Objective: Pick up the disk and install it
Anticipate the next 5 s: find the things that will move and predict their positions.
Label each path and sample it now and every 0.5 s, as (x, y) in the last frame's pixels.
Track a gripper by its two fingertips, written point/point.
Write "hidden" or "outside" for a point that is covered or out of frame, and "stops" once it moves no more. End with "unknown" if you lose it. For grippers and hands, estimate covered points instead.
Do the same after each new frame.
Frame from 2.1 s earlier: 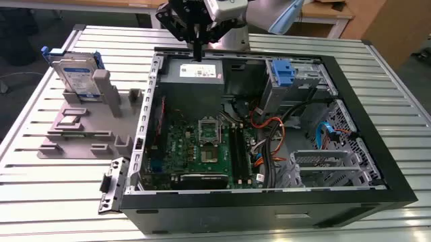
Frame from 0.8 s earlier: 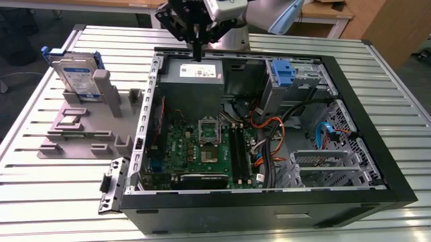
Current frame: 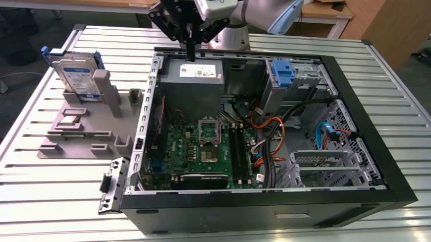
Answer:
black robot gripper: (189, 60)/(193, 60) (186, 60)/(190, 60) (183, 60)/(187, 60) (180, 60)/(184, 60) (177, 60)/(181, 60) (176, 60)/(180, 60) (175, 60)/(179, 60) (174, 60)/(178, 60) (169, 60)/(173, 60) (165, 60)/(169, 60) (161, 60)/(165, 60)

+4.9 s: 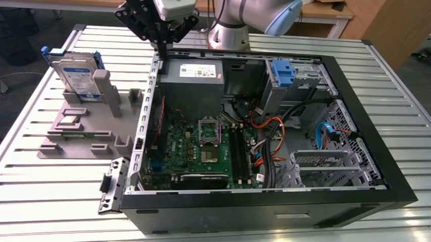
black robot gripper: (162, 60)/(166, 60) (157, 60)/(161, 60) (152, 60)/(156, 60) (147, 60)/(151, 60) (142, 60)/(146, 60) (137, 60)/(141, 60) (135, 60)/(140, 60) (134, 60)/(138, 60) (133, 60)/(137, 60) stops

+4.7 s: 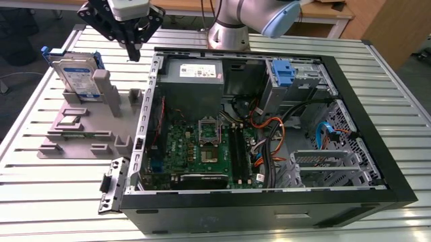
black robot gripper: (132, 60)/(136, 60) (129, 60)/(133, 60) (125, 60)/(129, 60) (121, 60)/(125, 60) (120, 60)/(124, 60) (119, 60)/(123, 60) (117, 60)/(121, 60) (114, 60)/(118, 60) (113, 60)/(117, 60) stops

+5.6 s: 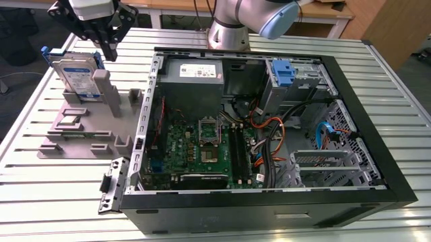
black robot gripper: (109, 60)/(113, 60) (104, 61)/(108, 61) (98, 61)/(102, 61) (93, 61)/(97, 61) (87, 61)/(91, 61) (81, 62)/(85, 62) (77, 62)/(81, 62) (76, 62)/(80, 62) (74, 62)/(78, 62) stops

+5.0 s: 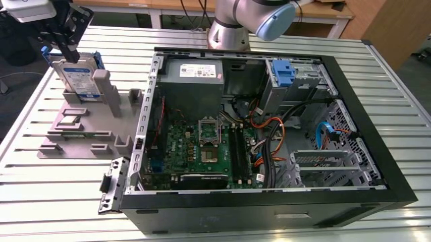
black robot gripper: (71, 62)/(75, 62) (70, 62)/(74, 62) (68, 62)/(73, 62) (64, 63)/(68, 63) (61, 64)/(65, 64) (61, 63)/(65, 63) (63, 61)/(67, 61) (66, 59)/(70, 59) (69, 57)/(73, 57) (71, 56)/(75, 56) (72, 55)/(76, 55)

